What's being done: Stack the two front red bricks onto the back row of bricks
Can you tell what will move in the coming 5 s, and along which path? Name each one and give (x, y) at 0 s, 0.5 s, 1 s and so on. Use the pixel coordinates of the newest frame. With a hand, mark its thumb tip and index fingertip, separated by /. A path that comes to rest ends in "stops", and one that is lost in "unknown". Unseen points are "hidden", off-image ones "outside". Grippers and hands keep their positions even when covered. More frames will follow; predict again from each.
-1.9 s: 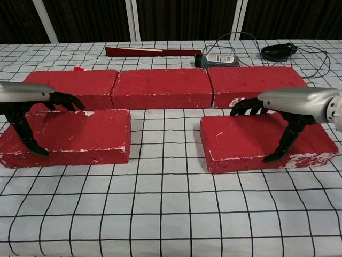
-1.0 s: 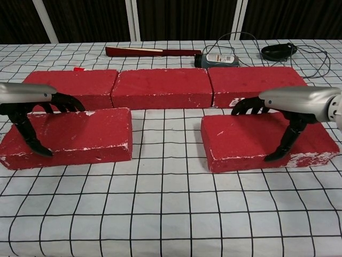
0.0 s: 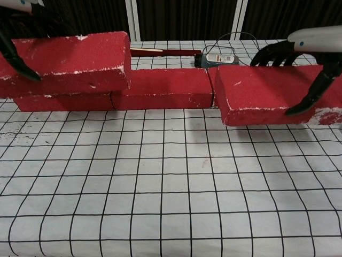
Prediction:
red brick with chipped edges: (59, 65) (74, 44) (102, 52) (99, 61) (97, 67) (97, 71) (95, 70) (98, 70) (99, 70) (102, 70) (103, 72)
red brick with white worn patch: (288, 95) (271, 60) (221, 62) (213, 70) (213, 70) (213, 69) (214, 69) (214, 71) (214, 70) (212, 70) (209, 71)
left robot hand: (39, 79)/(73, 36) (59, 53)/(85, 20) (88, 62)/(107, 31) (84, 70)/(110, 40) (82, 75)/(109, 46) (83, 78)/(111, 50) (82, 76)/(108, 48) (84, 77)/(111, 49) (86, 76)/(113, 48) (88, 77)/(115, 49) (91, 78)/(116, 50)
right robot hand: (286, 114)/(252, 65) (264, 73)/(236, 36) (215, 71)/(193, 42) (206, 76)/(188, 50) (206, 76)/(188, 50) (206, 75)/(189, 50) (207, 74)/(190, 49) (206, 77)/(189, 51) (206, 77)/(189, 51) (204, 77)/(186, 50) (201, 78)/(185, 51)

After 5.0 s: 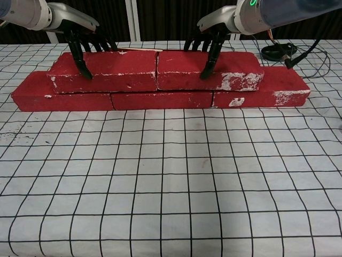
right robot hand: (201, 78)/(185, 51) (201, 78)/(185, 52) (201, 79)/(185, 52) (201, 80)/(184, 51) (201, 80)/(183, 49) (202, 80)/(183, 49) (203, 79)/(184, 48) (203, 80)/(183, 48) (203, 80)/(182, 47) stops

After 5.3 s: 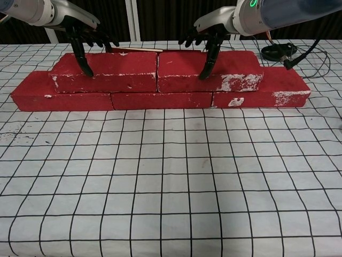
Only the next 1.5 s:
left robot hand: (92, 76)/(118, 45) (83, 64)/(109, 31) (41, 54)/(70, 11) (1, 55)/(34, 1)
right robot hand: (200, 78)/(180, 43) (204, 63)/(186, 25) (256, 50)/(246, 6) (316, 49)/(315, 0)

